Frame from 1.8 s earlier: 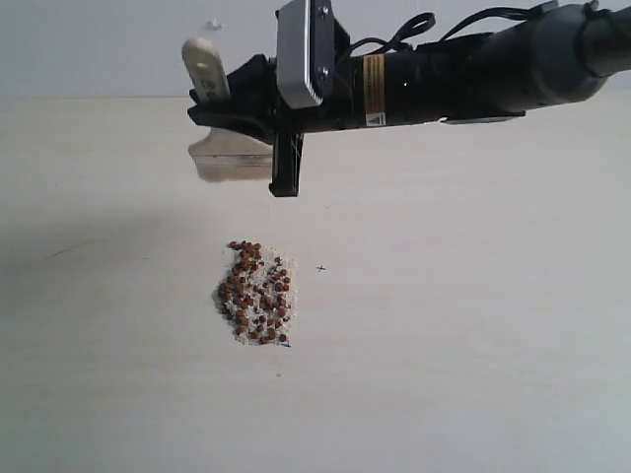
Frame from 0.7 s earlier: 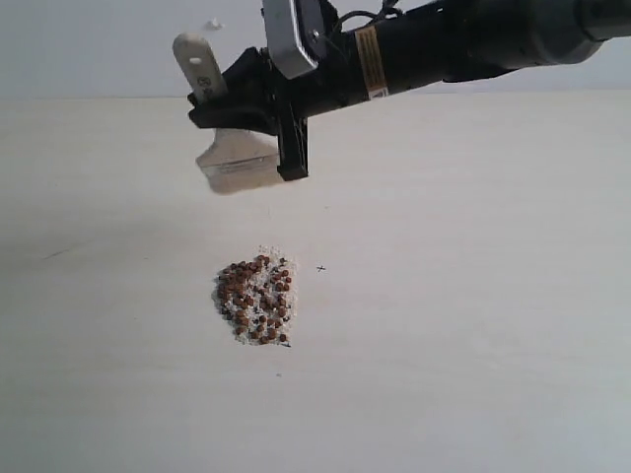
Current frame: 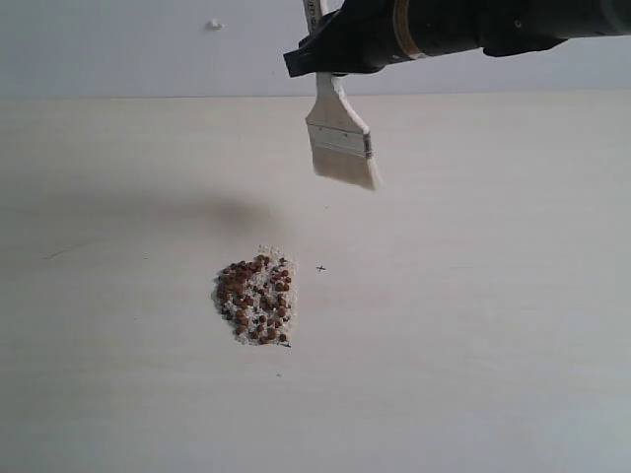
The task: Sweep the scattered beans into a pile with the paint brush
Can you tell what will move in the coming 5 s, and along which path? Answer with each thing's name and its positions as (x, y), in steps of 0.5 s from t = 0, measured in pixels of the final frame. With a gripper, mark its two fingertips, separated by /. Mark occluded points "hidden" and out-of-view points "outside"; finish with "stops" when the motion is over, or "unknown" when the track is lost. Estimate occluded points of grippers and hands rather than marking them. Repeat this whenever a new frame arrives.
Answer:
wooden paint brush: (335, 115) (367, 141) (337, 202) (385, 379) (393, 355) (402, 331) (400, 326) (396, 342) (398, 361) (397, 352) (394, 337)
robot's right gripper: (302, 49)/(310, 46) (341, 49)/(351, 49) (309, 97)/(318, 100) (345, 281)/(353, 283) (387, 244)/(394, 249) (389, 256)/(396, 260) (378, 251)/(384, 255) (369, 264)/(375, 268) (366, 289)/(371, 293) (371, 283)/(377, 288) (364, 234)/(387, 251)

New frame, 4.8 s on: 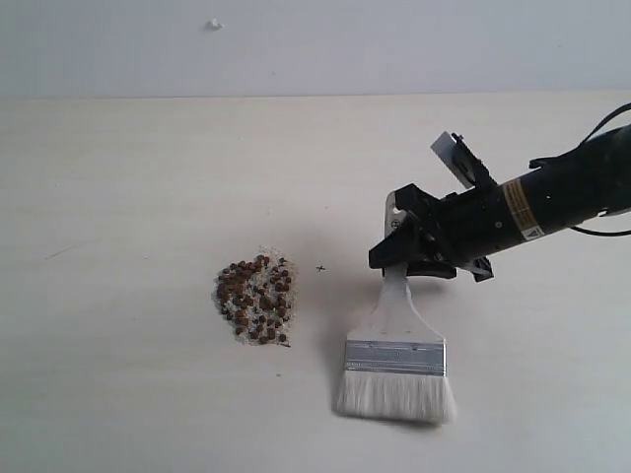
robot's right gripper: (366, 258)/(379, 268) (385, 208)/(418, 225) (468, 91)/(468, 91) outside outside outside outside outside outside outside outside

